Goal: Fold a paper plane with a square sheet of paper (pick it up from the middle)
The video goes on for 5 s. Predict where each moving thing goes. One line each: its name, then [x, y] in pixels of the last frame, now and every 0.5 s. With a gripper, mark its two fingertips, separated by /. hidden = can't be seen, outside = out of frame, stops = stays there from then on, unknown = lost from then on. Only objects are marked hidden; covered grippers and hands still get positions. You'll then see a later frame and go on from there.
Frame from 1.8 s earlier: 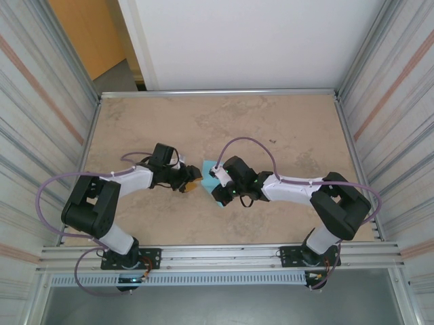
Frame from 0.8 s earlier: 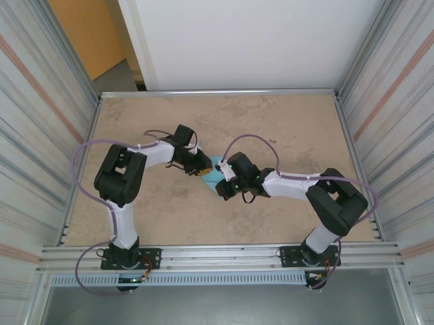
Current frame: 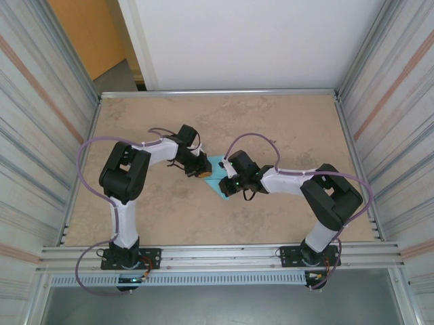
robot's left gripper: [210, 174]/[212, 173] [212, 162]/[215, 161] [214, 168]/[215, 167] [215, 169]/[216, 169] [215, 169]/[216, 169] [215, 169]/[216, 169] [215, 169]/[216, 169] [215, 169]/[216, 169] [214, 168]/[216, 167] [209, 173]/[213, 171] [215, 181]/[218, 180]

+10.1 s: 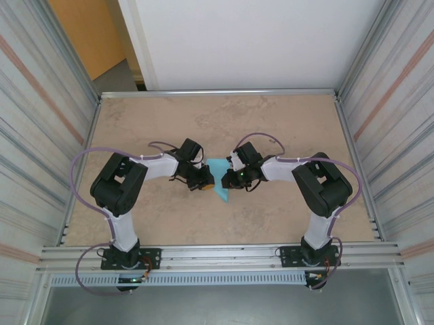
robot's right gripper: [222, 185]/[225, 185] [224, 178]/[228, 178] [217, 191]/[218, 191] [218, 193]/[219, 192] [219, 193]/[220, 193] [219, 193]/[220, 193] [219, 194]/[220, 193] [219, 194]/[220, 194] [219, 196]/[220, 196] [219, 198]/[221, 198] [225, 204]/[227, 204]

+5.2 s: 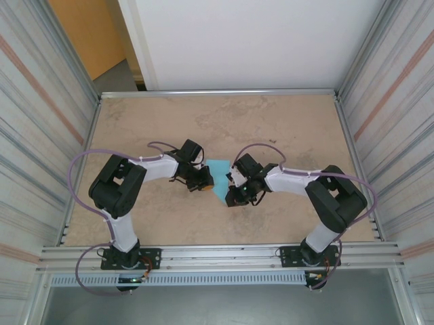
robot's left gripper: [212, 186]/[213, 186] [212, 186]/[213, 186] [209, 184]/[212, 182] [200, 173]/[203, 171] [197, 172]/[203, 168] [202, 182]/[208, 178] [206, 180]/[210, 177] [210, 179]/[214, 177] [210, 178]/[211, 178] stops
robot's right gripper: [227, 204]/[229, 204] [221, 196]/[222, 196] [222, 198]/[222, 198] [221, 197]/[223, 197] [216, 183]/[221, 183] [222, 183]/[226, 184] [223, 185]/[226, 185] [224, 184]/[227, 184] [224, 180]/[229, 180] [219, 183]/[227, 180] [215, 190]/[222, 186]

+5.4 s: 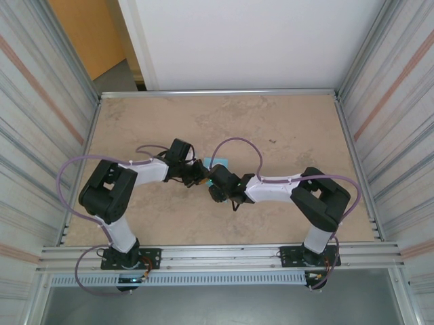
robot's left gripper: [210, 178]/[210, 177] [210, 177]/[211, 176] [206, 174]/[210, 170] [200, 173]/[207, 168] [206, 181]/[210, 178] [209, 180]/[212, 178] [209, 180]/[212, 178] [209, 181]/[212, 178] [209, 181]/[212, 178] [209, 181]/[212, 179] [198, 177]/[201, 174]
robot's right gripper: [214, 190]/[221, 186] [216, 189]/[222, 186] [219, 188]/[222, 186] [222, 187]/[223, 186] [223, 186]/[227, 184] [220, 186]/[227, 183] [223, 189]/[229, 186] [223, 188]/[228, 186] [222, 187]/[226, 185] [221, 188]/[223, 187] [216, 190]/[218, 189]

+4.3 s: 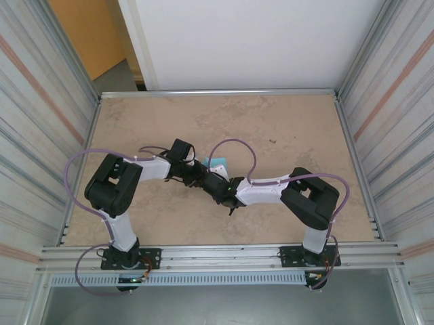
light blue folded paper: [216, 176] [212, 177] [209, 179] [207, 180] stops
robot's left gripper: [209, 181]/[212, 178] [205, 178]/[208, 175] [194, 182]/[197, 179] [198, 183]/[203, 178] [202, 180]/[207, 176] [202, 183]/[207, 178] [202, 182]/[208, 178] [202, 182]/[208, 178] [203, 183]/[209, 179] [202, 183]/[209, 178] [206, 174]/[210, 171]
robot's right gripper: [222, 187]/[225, 186] [218, 189]/[220, 188] [213, 191]/[215, 190] [212, 192]/[214, 191] [212, 192]/[214, 191] [212, 193]/[218, 192] [215, 190]/[220, 190] [215, 192]/[219, 192] [217, 196]/[219, 196] stops

